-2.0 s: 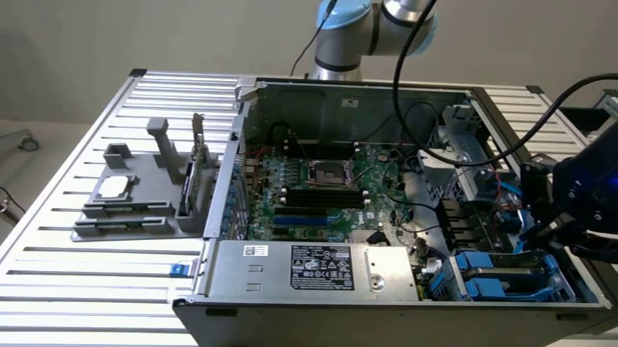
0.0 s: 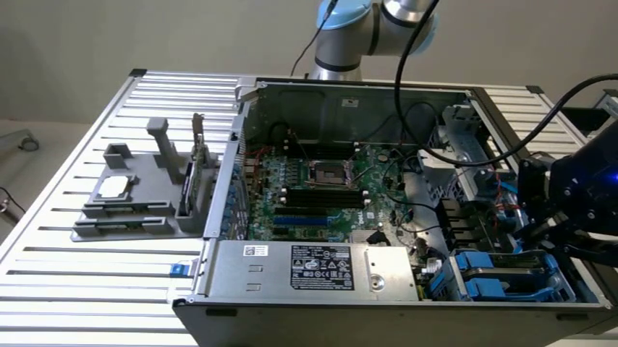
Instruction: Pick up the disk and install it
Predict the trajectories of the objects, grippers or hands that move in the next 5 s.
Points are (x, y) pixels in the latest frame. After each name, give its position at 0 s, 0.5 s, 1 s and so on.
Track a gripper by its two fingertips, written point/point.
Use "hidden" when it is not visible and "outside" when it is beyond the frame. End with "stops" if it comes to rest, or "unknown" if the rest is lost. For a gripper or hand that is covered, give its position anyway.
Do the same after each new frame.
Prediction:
gripper: (522, 245)/(518, 240) (516, 253)/(512, 248) (507, 252)/(503, 247) (508, 250)/(504, 245) (511, 249)/(507, 244) (513, 249)/(509, 244) (515, 250)/(511, 245) (516, 252)/(513, 247) (518, 255)/(515, 249) (519, 258)/(517, 252) (518, 260)/(515, 255)

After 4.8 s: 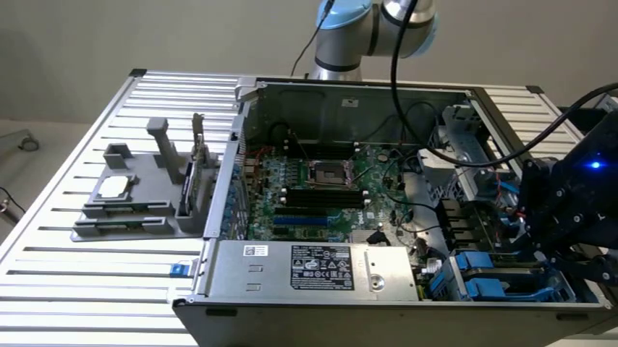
gripper: (519, 259)/(516, 254) (516, 262)/(514, 256) (513, 263)/(510, 258) (511, 263)/(508, 257) (508, 256)/(506, 251) stops

